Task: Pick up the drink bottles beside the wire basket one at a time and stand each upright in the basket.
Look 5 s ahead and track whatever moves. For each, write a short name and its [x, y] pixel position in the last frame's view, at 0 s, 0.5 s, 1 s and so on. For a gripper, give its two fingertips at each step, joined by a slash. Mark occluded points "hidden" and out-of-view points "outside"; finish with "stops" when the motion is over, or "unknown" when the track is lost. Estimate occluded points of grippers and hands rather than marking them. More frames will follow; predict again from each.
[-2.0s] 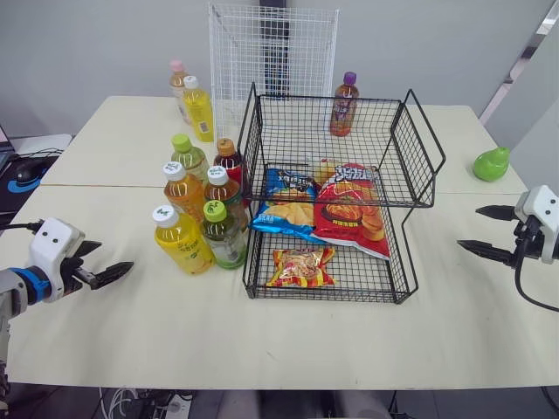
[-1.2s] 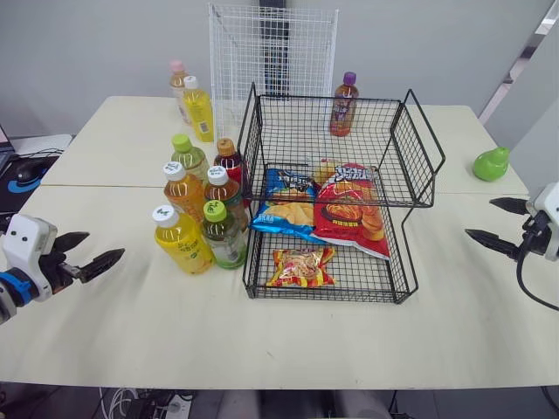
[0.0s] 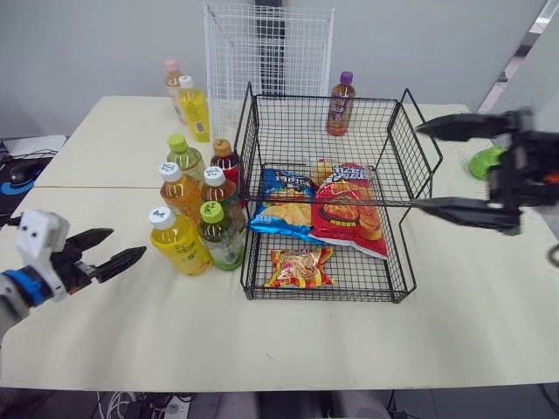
yellow drink bottle with white cap: [180, 243] [188, 239] [192, 237] [192, 237] [163, 210] [181, 47] [357, 55] [396, 93] [395, 95] [390, 94] [390, 95]
orange drink bottle with white cap: [183, 197] [191, 195] [195, 194] [195, 194] [195, 194] [197, 191] [195, 191] [187, 191] stops
pale green plum tea bottle: [188, 168] [195, 165] [200, 164] [200, 164] [200, 164] [203, 160] [200, 159] [193, 161] stops
green tea bottle with lime cap and bright green base: [221, 237] [227, 234] [231, 233] [231, 233] [231, 233] [233, 230] [233, 230] hidden hidden [224, 233] [227, 232]
brown tea bottle with dark green label and white cap: [223, 202] [229, 199] [233, 198] [233, 198] [233, 198] [237, 196] [237, 196] hidden hidden [226, 197] [229, 197]
red-labelled dark drink bottle: [227, 174] [235, 172] [239, 170] [239, 170] [239, 170] [244, 167] [243, 166] hidden hidden [232, 168] [235, 168]
left gripper: [147, 248]/[114, 230] [179, 221]/[135, 209] [204, 207]/[156, 199] [198, 203]/[172, 201] [169, 174]/[142, 166] outside outside [439, 49]/[413, 29] [432, 45]/[405, 22] [345, 32]/[318, 6] [276, 66]/[247, 44]
right gripper: [409, 203]/[415, 129] [383, 224]/[379, 155] [369, 237]/[358, 171] [367, 233]/[356, 169] [364, 223]/[358, 157] [397, 196]/[414, 136] [417, 203]/[458, 151] [429, 197]/[485, 150] [437, 187]/[491, 139] [412, 182]/[457, 129] [387, 192]/[418, 135]

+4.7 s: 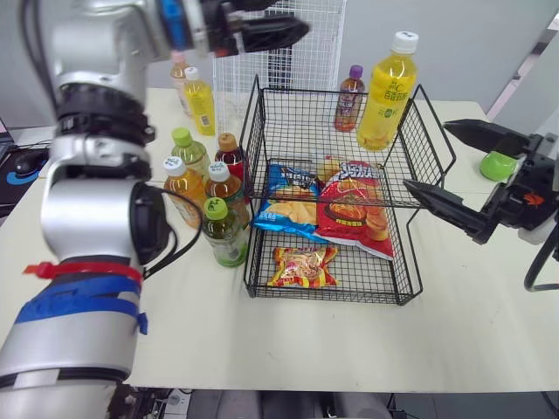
orange drink bottle with white cap: [186, 193] [192, 192] [198, 191] [189, 188] [177, 185] [164, 182] [251, 64] [322, 54] [343, 82] [339, 86] [335, 86]
pale green plum tea bottle: [190, 162] [197, 162] [203, 161] [202, 161] [200, 161] [197, 161] [200, 161] hidden hidden hidden [189, 163]
left gripper: [310, 27]/[284, 0] [253, 92]/[223, 73] [196, 156]/[162, 145] [180, 164]/[149, 155] [173, 158]/[147, 150] [166, 151]/[146, 144] outside [373, 34]/[355, 17] [369, 40]/[350, 23] [327, 30]/[304, 17] [259, 7]/[231, 0]
right gripper: [403, 181]/[443, 125] [376, 200]/[402, 142] [350, 220]/[360, 160] [347, 217]/[355, 158] [349, 210]/[359, 151] [351, 203]/[363, 145] [375, 188]/[400, 134] [406, 175]/[441, 122] [419, 174]/[459, 120] [417, 171]/[457, 117] [416, 162]/[452, 109]

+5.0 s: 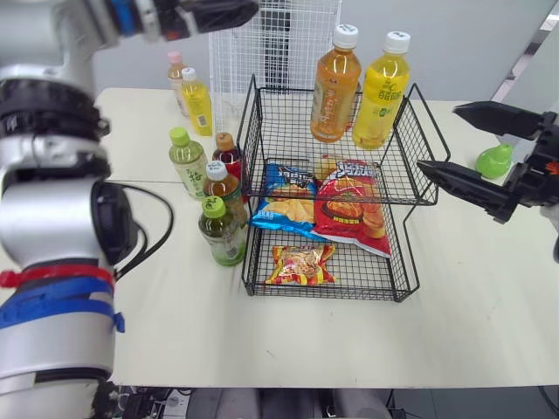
yellow drink bottle with white cap: [382, 93] [383, 96] [384, 98] [386, 100] [388, 100] [386, 99] [398, 100] [394, 98] [390, 96] stops
orange drink bottle with white cap: [335, 86] [338, 88] [340, 91] [342, 93] [345, 93] [342, 92] [354, 91] [348, 89] [345, 89] stops
pale green plum tea bottle: [189, 163] [192, 164] [196, 164] [199, 164] [201, 163] [197, 164] [184, 100] [258, 30] [283, 37] [289, 62] [293, 82]
green tea bottle with lime cap and bright green base: [222, 231] [225, 231] [227, 230] [229, 229] [230, 229] [229, 229] [236, 228] [231, 228] [228, 229] stops
brown tea bottle with dark green label and white cap: [224, 196] [227, 196] [230, 196] [232, 196] [234, 196] [232, 196] [239, 194] [234, 194] [231, 195] stops
red-labelled dark drink bottle: [230, 168] [233, 168] [236, 168] [238, 168] [240, 168] [238, 168] [246, 166] [241, 166] [237, 167] stops
left gripper: [259, 7]/[231, 0] [232, 68]/[203, 58] [205, 130]/[174, 117] [195, 160]/[162, 146] [211, 142]/[177, 132] [204, 136]/[181, 129] [187, 60]/[166, 48] outside outside outside [308, 36]/[277, 8]
right gripper: [416, 162]/[452, 109] [386, 200]/[419, 145] [356, 237]/[385, 182] [336, 256]/[365, 200] [332, 246]/[364, 192] [330, 241]/[363, 187] [341, 226]/[373, 171] [363, 216]/[395, 159] [370, 206]/[402, 151] [372, 196]/[406, 143] [371, 193]/[406, 141]

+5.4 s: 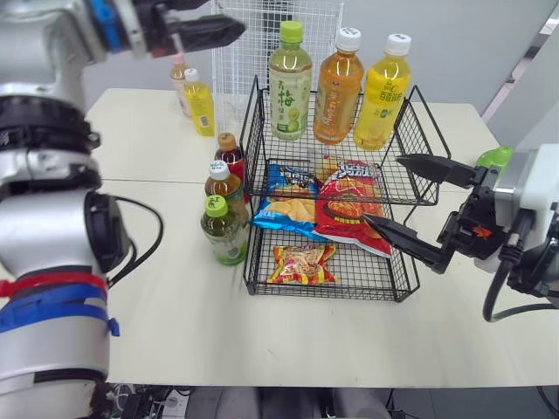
yellow drink bottle with white cap: [383, 94] [385, 96] [394, 100] [389, 101] [388, 101] [390, 101] [394, 99] [399, 97] [397, 95] stops
orange drink bottle with white cap: [338, 88] [343, 90] [351, 93] [347, 94] [346, 94] [348, 94] [351, 92] [353, 90] [346, 89] stops
pale green plum tea bottle: [290, 83] [295, 85] [304, 87] [300, 89] [300, 89] [300, 88] [302, 85] [303, 83] [298, 83] stops
green tea bottle with lime cap and bright green base: [224, 230] [228, 230] [235, 227] [234, 228] [231, 229] [196, 190] [178, 122] [301, 66] [379, 108] [385, 120] [387, 123]
brown tea bottle with dark green label and white cap: [226, 196] [231, 196] [238, 194] [235, 195] stops
red-labelled dark drink bottle: [231, 168] [236, 168] [245, 167] [242, 168] [241, 168] [241, 168] [241, 168] [242, 166] [237, 167] stops
left gripper: [245, 28]/[214, 0] [161, 183]/[135, 156] [219, 219]/[190, 197] [244, 203]/[211, 189] [241, 199]/[218, 190] [200, 148]/[178, 137] [148, 79]/[122, 64] outside [418, 56]/[399, 34] [427, 77]/[409, 52] [427, 74]/[407, 40]
right gripper: [361, 216]/[396, 159] [344, 258]/[349, 187] [335, 283]/[332, 211] [343, 279]/[339, 211] [340, 269]/[342, 203] [351, 245]/[362, 182] [372, 220]/[395, 159] [401, 225]/[429, 168] [427, 226]/[466, 177] [430, 226]/[470, 178] [434, 222]/[477, 174]

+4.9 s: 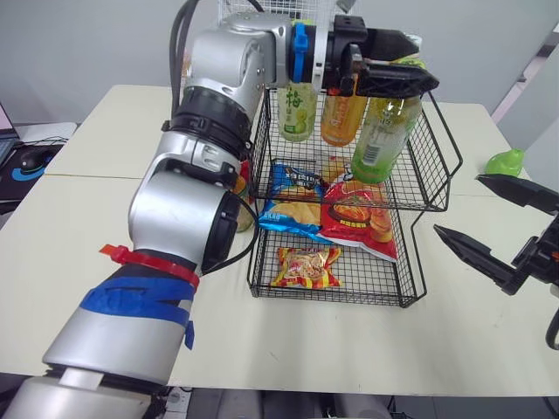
brown tea bottle with dark green label and white cap: [232, 197] [229, 198] [232, 196] [237, 195] [237, 195] [237, 196] [216, 194] [253, 133] [306, 57] [337, 112] [339, 111]
left gripper: [439, 83]/[419, 49] [376, 38]/[358, 3] [249, 90]/[223, 65] [208, 159]/[176, 143] [246, 168]/[208, 157] [246, 163]/[223, 158] [225, 161]/[206, 155] outside outside [368, 66]/[352, 46] [362, 65]/[346, 39]
right gripper: [433, 225]/[476, 177] [438, 211]/[481, 159] [386, 229]/[411, 167] [350, 253]/[364, 189] [338, 258]/[355, 198] [333, 256]/[354, 198] [347, 237]/[374, 180] [371, 221]/[403, 165] [397, 208]/[433, 153] [402, 209]/[440, 155] [405, 208]/[443, 153]

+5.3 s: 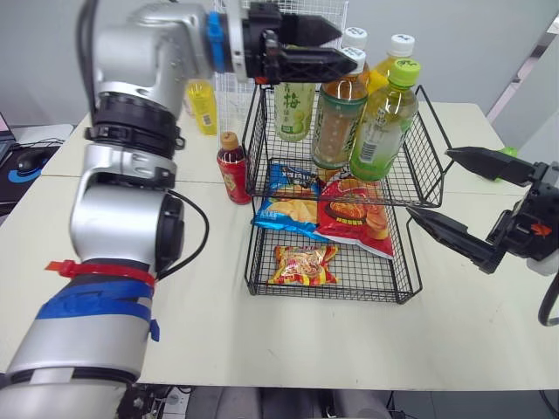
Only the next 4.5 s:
pale green plum tea bottle: [294, 83] [300, 85] stops
left gripper: [358, 65]/[342, 34] [253, 97]/[229, 67] [200, 125]/[169, 99] [225, 145]/[190, 129] [253, 141]/[219, 130] [252, 136]/[229, 130] [249, 136]/[228, 131] [247, 136]/[227, 132] [246, 137]/[226, 133] [238, 138]/[218, 132]
right gripper: [406, 207]/[445, 152] [391, 213]/[422, 152] [372, 229]/[398, 166] [347, 257]/[374, 199] [336, 254]/[366, 199] [336, 253]/[366, 198] [335, 252]/[366, 198] [334, 252]/[365, 198] [338, 252]/[369, 197] [342, 249]/[375, 196]

